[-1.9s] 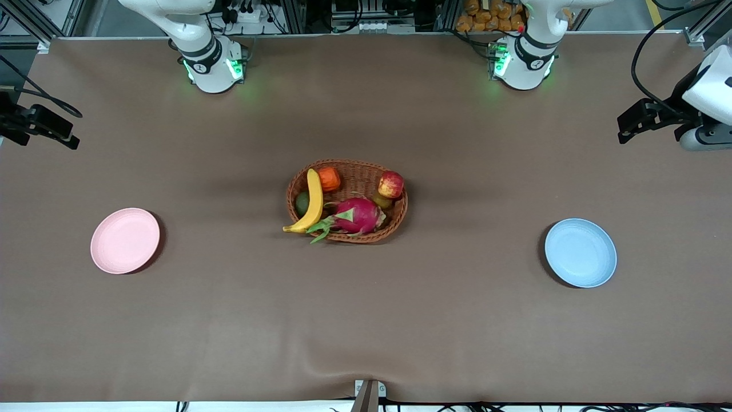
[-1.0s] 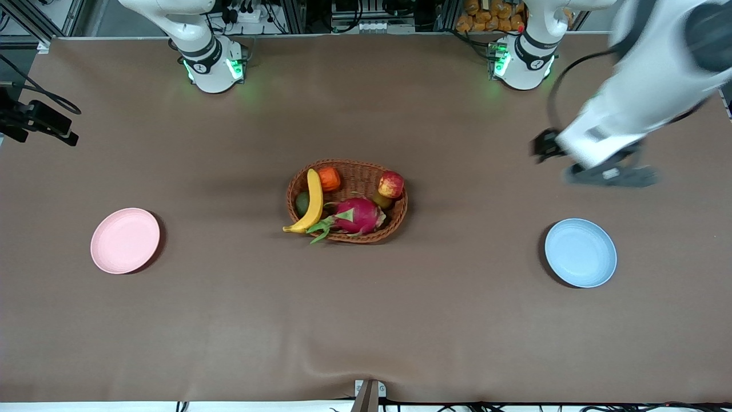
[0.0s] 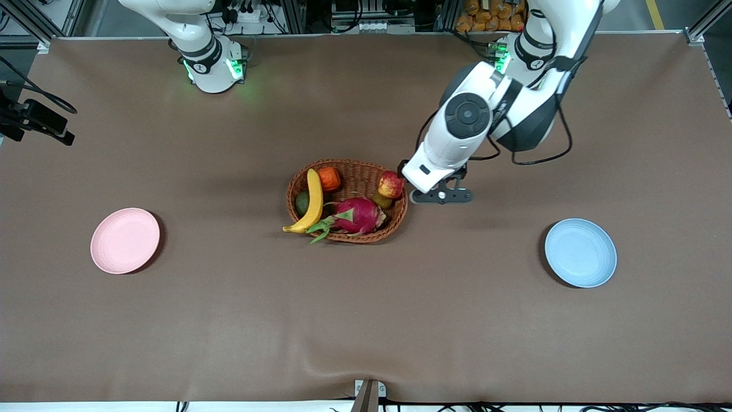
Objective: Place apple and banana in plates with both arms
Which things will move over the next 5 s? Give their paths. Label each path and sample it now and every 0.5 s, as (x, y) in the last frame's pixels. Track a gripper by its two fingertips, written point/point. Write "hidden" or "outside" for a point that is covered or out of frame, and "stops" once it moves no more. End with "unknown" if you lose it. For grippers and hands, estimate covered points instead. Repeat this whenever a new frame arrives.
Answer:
red apple: (391, 184) hidden hidden hidden hidden (507, 203) (543, 209) (560, 215) (565, 219) (568, 223) (573, 231)
robot's left gripper: (409, 179)/(444, 179) (382, 178)/(414, 179) (373, 181)/(404, 182) (377, 183)/(399, 183) (403, 187)/(428, 187) (500, 203)/(526, 205) (538, 213)/(563, 214) (552, 219)/(576, 219) (556, 223)/(578, 222) (557, 226)/(575, 227) (568, 233)/(584, 235)
robot's right gripper: (24, 137)/(70, 141) (23, 137)/(70, 141) (23, 137)/(70, 141) (23, 137)/(70, 141) (23, 137)/(69, 141) (23, 137)/(69, 141) (26, 139)/(72, 143) (73, 160)/(111, 159) (192, 164)/(231, 152) (279, 166)/(315, 156) (302, 167)/(337, 160)

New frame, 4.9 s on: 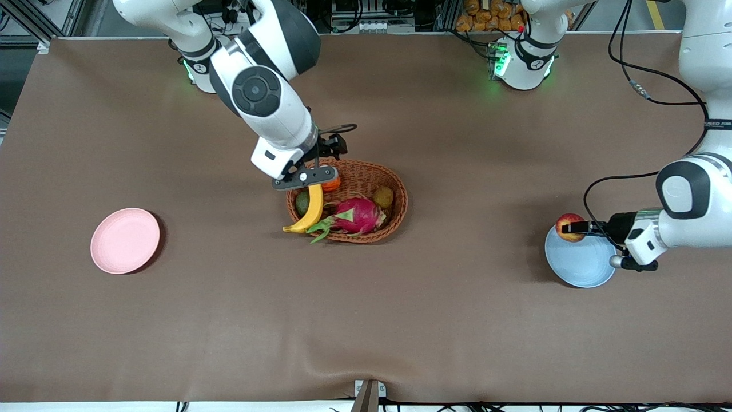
red apple: (571, 228) (579, 238) (579, 242) (574, 242) stops
yellow banana: (310, 205) (310, 205) (310, 205) (310, 205) (311, 205) (309, 203) (305, 199) (286, 195) (223, 203) (159, 211) (120, 226)
robot's left gripper: (564, 229)/(580, 231) (573, 239)/(588, 243) (576, 242)/(587, 247) (580, 242)/(592, 253) (609, 238)/(626, 254) (617, 213)/(651, 226) (605, 190)/(647, 194) (623, 181)/(670, 183) (615, 168)/(667, 170) (635, 144)/(688, 142) (635, 131)/(685, 129)
robot's right gripper: (300, 164)/(336, 156) (304, 168)/(339, 162) (307, 187)/(340, 185) (299, 198)/(331, 200) (294, 203)/(325, 206) (304, 205)/(320, 208) (299, 204)/(315, 207) (287, 198)/(303, 201) (219, 202)/(237, 205) (160, 211)/(177, 212) (117, 228)/(132, 227)

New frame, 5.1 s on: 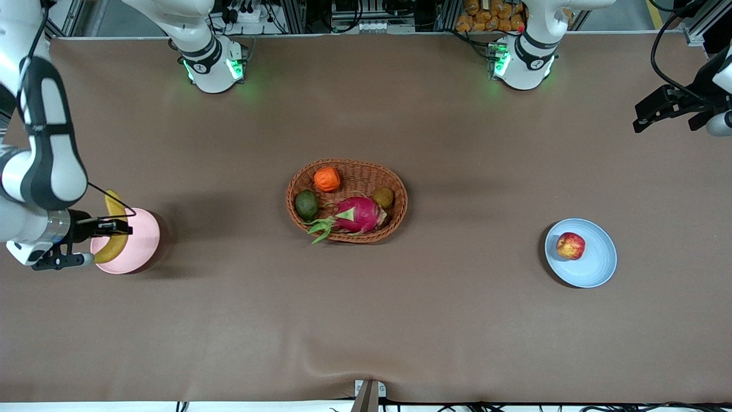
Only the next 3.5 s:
yellow banana: (114, 230) (122, 237) (127, 242) stops
robot's left gripper: (637, 129)/(687, 127) (639, 130)/(690, 127) (648, 138)/(700, 135) (651, 139)/(702, 136) (651, 139)/(703, 135) (651, 139)/(703, 135) (652, 138)/(704, 133) (647, 134)/(699, 130)
robot's right gripper: (115, 232)/(130, 230) (122, 238)/(135, 237) (124, 240)/(139, 238) (101, 250)/(127, 245) (83, 243)/(116, 233) (95, 203)/(134, 196) (50, 171)/(96, 166) (29, 146)/(73, 151)

